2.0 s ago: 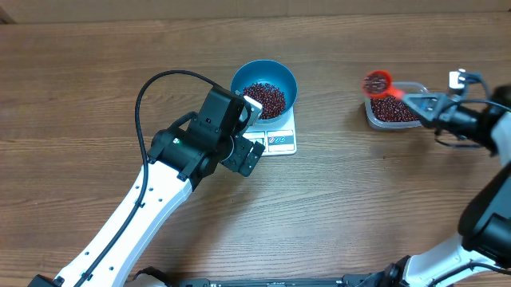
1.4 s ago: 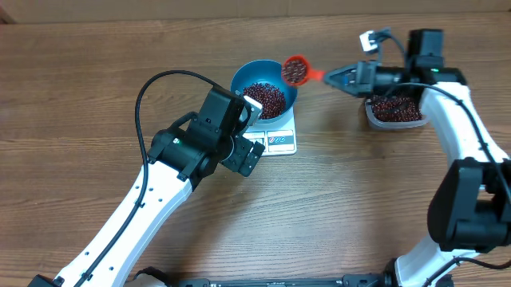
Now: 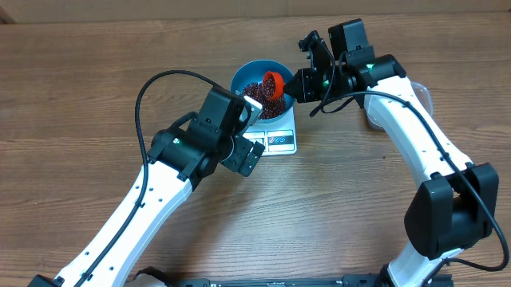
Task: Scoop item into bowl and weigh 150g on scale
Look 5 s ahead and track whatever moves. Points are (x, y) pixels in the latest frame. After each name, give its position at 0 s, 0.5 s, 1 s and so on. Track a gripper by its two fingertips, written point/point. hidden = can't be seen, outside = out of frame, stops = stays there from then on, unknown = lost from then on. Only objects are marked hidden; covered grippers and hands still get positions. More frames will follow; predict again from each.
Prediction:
orange measuring scoop: (277, 85) (279, 79) (282, 77) (284, 77) (280, 81) (276, 84) (275, 85) (277, 84) (277, 81) (277, 78) (281, 77)
robot's right gripper: (288, 89)/(288, 89) (289, 87)/(289, 87) (296, 82)/(296, 82) (295, 84)/(295, 84) (295, 84)/(295, 84) (292, 88)/(292, 88) (284, 92)/(284, 92) (286, 91)/(286, 91) (288, 91)/(288, 91) (287, 89)/(287, 89) (291, 85)/(291, 85)

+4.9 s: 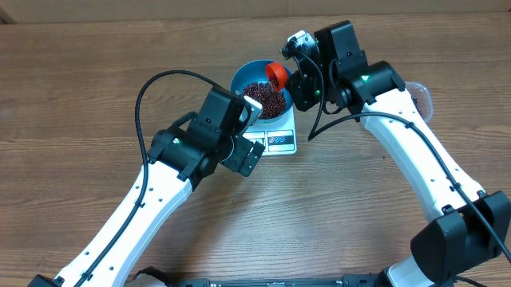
orange measuring scoop: (280, 77) (282, 77) (271, 82) (307, 76) (373, 64) (388, 97) (393, 110) stops
robot's right gripper: (290, 85)/(290, 85) (291, 87)/(291, 87) (277, 94)/(277, 94) (287, 87)/(287, 87) (384, 77)/(384, 77) (401, 108)/(401, 108) (391, 115)/(391, 115) (391, 113)/(391, 113) (389, 113)/(389, 113) (394, 115)/(394, 115) (396, 117)/(396, 117)

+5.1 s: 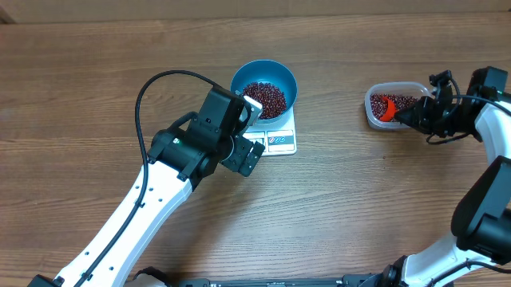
orange measuring scoop: (390, 110) (398, 110) (403, 100) (390, 89) (350, 81) (291, 74) (283, 78) (280, 78) (281, 81) (279, 84) (281, 86)
robot's right gripper: (397, 117)/(397, 117) (411, 117)/(411, 117) (419, 111)/(419, 111) (418, 100)/(418, 100) (365, 85)/(365, 85) (310, 82)/(310, 82) (295, 83)/(295, 83) (293, 83)/(293, 83) (294, 84)/(294, 84) (290, 91)/(290, 91) (292, 90)/(292, 90)

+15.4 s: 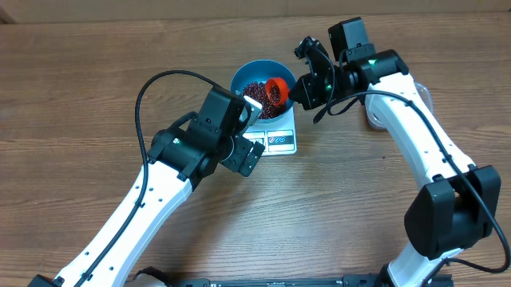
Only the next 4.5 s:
orange measuring scoop: (280, 91) (279, 91) (284, 87) (319, 77) (391, 92) (408, 104) (392, 98) (372, 88) (351, 77) (339, 83)
robot's right gripper: (293, 95)/(293, 95) (291, 95)/(291, 95) (299, 90)/(299, 90) (349, 78)/(349, 78) (418, 99)/(418, 100) (417, 107)/(417, 107) (405, 102)/(405, 102) (402, 99)/(402, 99) (356, 81)/(356, 82) (344, 88)/(344, 88)

